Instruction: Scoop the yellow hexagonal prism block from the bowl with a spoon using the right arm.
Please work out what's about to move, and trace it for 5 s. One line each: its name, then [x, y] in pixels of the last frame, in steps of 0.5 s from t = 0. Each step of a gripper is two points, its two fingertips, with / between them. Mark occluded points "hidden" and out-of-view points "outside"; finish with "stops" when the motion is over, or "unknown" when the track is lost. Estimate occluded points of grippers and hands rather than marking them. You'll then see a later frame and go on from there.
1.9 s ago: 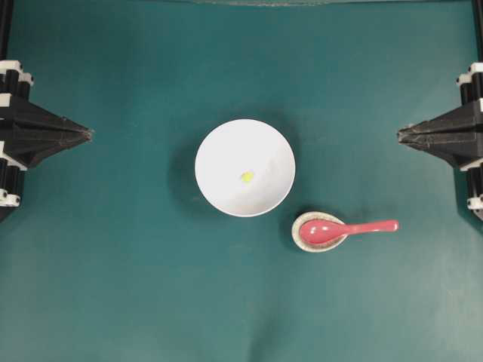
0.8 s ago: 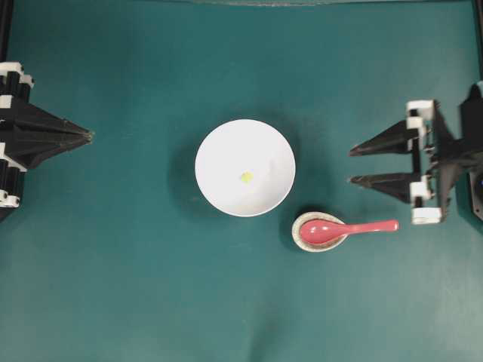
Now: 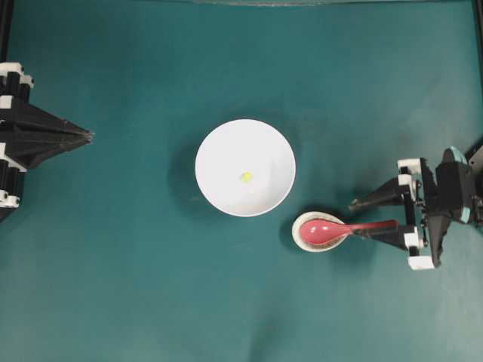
red ceramic spoon: [343, 230] [343, 230] [343, 230] [343, 230] [343, 230] [337, 228] [323, 202] [303, 172] [297, 165] [289, 162] [284, 166]
robot's right gripper: [359, 241]/[356, 198] [361, 245]/[358, 204] [362, 247]/[359, 206] [362, 247]/[359, 209] [361, 242]/[359, 216] [359, 240]/[357, 213] [348, 217]/[346, 190] [326, 180]/[326, 153] [313, 171]/[315, 145] [295, 167]/[299, 142] [293, 176]/[297, 151]

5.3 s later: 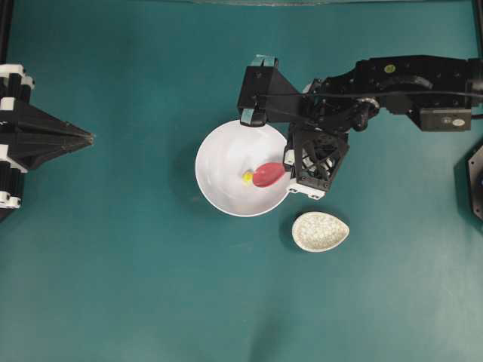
red ceramic spoon: [282, 168] [273, 172] [259, 172] [246, 165] [238, 156] [246, 150] [282, 149] [313, 151] [313, 155] [301, 158] [290, 162]
yellow hexagonal block: [247, 177] [240, 175] [232, 172] hidden [233, 164] stops
robot's right gripper: [288, 176]/[292, 152] [281, 178]/[286, 154] [262, 178]/[267, 154] [248, 172]/[254, 148] [240, 163]/[245, 138] [251, 155]/[256, 128] [294, 158]/[298, 131] [338, 161]/[342, 133] [333, 162]/[337, 135] [304, 166]/[309, 140] [292, 169]/[298, 144]

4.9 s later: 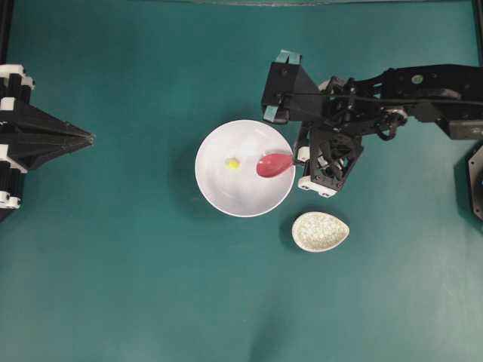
red ceramic spoon: [291, 161] [282, 162] [271, 163] [260, 161] [252, 157] [244, 151] [262, 151] [293, 158] [311, 166] [295, 164] [285, 162]
yellow hexagonal block: [233, 164] [233, 164] [231, 164] [221, 167] [239, 170] [254, 173] stops
robot's right gripper: [293, 169]/[298, 144] [286, 170]/[291, 145] [275, 169]/[280, 145] [264, 170]/[270, 146] [256, 168]/[262, 145] [249, 160]/[256, 135] [262, 158]/[268, 133] [297, 167]/[304, 142] [323, 173]/[332, 150] [310, 169]/[320, 144] [301, 167]/[312, 143]

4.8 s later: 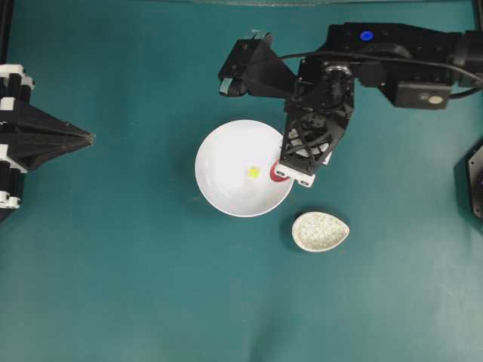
red ceramic spoon: [288, 162] [280, 162] [271, 163] [262, 165] [248, 161] [239, 159] [235, 152] [232, 144] [238, 137] [250, 133] [288, 151]
yellow hexagonal block: [254, 173] [254, 173] [250, 173] [238, 172] [222, 167] [211, 164] [196, 160] [180, 156] [180, 141] [192, 120] [194, 118]
robot's right gripper: [302, 166]/[313, 142] [293, 167]/[303, 144] [283, 168]/[293, 146] [266, 172]/[276, 149] [249, 166]/[260, 144] [240, 163]/[250, 141] [233, 159]/[243, 137] [229, 150]/[240, 127] [245, 143]/[255, 121] [259, 141]/[269, 119] [308, 164]/[313, 139]

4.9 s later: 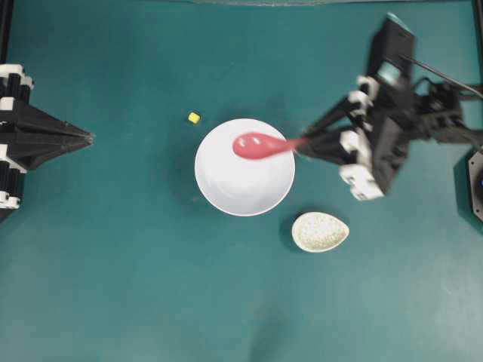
red ceramic spoon: [281, 144] [323, 187] [334, 213] [342, 229] [346, 230] [341, 230] stops
robot's right gripper: [299, 157]/[305, 132] [342, 198]/[342, 172] [369, 231]/[366, 206] [362, 239]/[360, 215] [367, 238]/[366, 215] [368, 245]/[367, 211] [357, 238]/[355, 200] [304, 179]/[308, 137] [227, 121]/[238, 83] [180, 99]/[192, 64] [185, 86]/[202, 54]

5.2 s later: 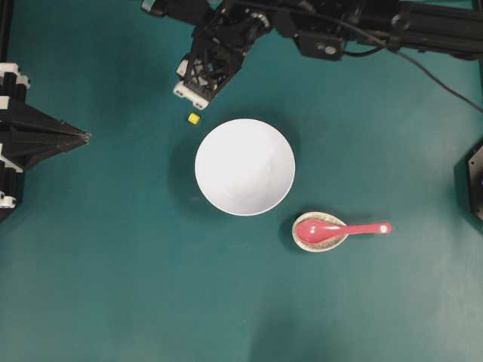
robot's right gripper: [182, 93]/[199, 61] [187, 115]/[203, 85] [185, 134]/[200, 104] [182, 135]/[196, 106] [182, 135]/[195, 105] [184, 134]/[194, 102] [188, 136]/[196, 104] [186, 142]/[194, 109] [187, 142]/[195, 109] [186, 138]/[193, 106] [184, 147]/[190, 114]

